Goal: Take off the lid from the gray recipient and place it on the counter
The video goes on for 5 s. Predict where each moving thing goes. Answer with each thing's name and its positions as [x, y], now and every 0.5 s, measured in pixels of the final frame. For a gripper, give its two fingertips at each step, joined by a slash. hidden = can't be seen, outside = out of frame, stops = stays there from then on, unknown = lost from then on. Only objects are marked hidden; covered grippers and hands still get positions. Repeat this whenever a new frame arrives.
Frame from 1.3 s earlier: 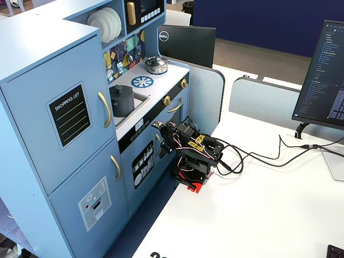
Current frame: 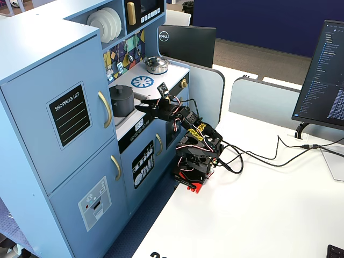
gray pot lid: [121, 92] [121, 92] [121, 92] [121, 92] [121, 92] [130, 87] [141, 82] [152, 76] [152, 82] [150, 88] [150, 88]
black robot gripper: [135, 107]/[141, 101] [129, 99]/[138, 93] [121, 96]/[131, 89] [116, 94]/[124, 87] [114, 93]/[119, 88] [123, 87]/[128, 84] [136, 81]/[139, 78] [148, 74]/[151, 73] [149, 80]/[152, 78] [147, 87]/[150, 84] [146, 87]/[154, 84]

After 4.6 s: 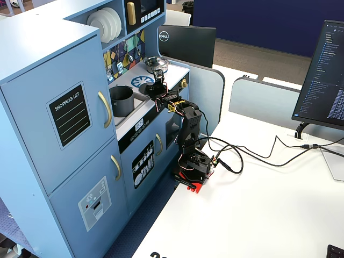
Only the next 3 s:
black robot gripper: [147, 87]/[150, 84] [146, 87]/[155, 84] [145, 80]/[154, 77] [151, 110]/[157, 108] [157, 140]/[160, 138] [161, 158]/[161, 156] [160, 158]/[161, 156]

